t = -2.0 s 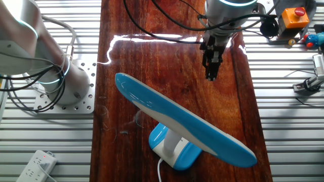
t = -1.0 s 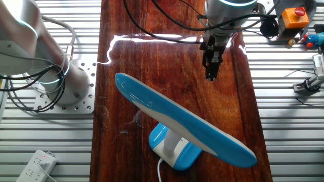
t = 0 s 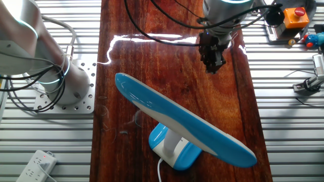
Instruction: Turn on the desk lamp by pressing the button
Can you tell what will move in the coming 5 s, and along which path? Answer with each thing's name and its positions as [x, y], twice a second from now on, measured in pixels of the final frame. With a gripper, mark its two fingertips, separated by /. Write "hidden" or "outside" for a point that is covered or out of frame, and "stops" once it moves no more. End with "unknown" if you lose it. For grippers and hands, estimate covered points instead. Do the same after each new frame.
gripper: [203, 60]/[208, 72] [204, 61]/[208, 71] [203, 61]/[208, 71] [204, 61]/[208, 71] [204, 63]/[207, 69] [206, 66]/[206, 66] [206, 66]/[206, 66] [206, 66]/[206, 66] [205, 71]/[205, 72] [203, 73]/[207, 85] [203, 68]/[211, 94]

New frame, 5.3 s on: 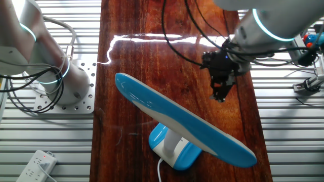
gripper: [202, 69]/[211, 97] [197, 77]/[206, 105] [191, 81]/[199, 109] [187, 87]/[195, 115] [187, 93]/[195, 120] [186, 96]/[194, 122] [181, 97]/[189, 123] [179, 103]/[186, 125] [179, 105]/[185, 125] [179, 107]/[185, 127] [183, 96]/[191, 123]

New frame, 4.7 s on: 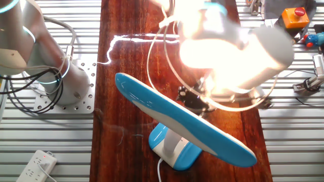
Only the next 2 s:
gripper: [179, 99]/[187, 125] [192, 92]/[198, 119] [207, 78]/[210, 98] [223, 69]/[224, 78] [228, 66]/[228, 66]

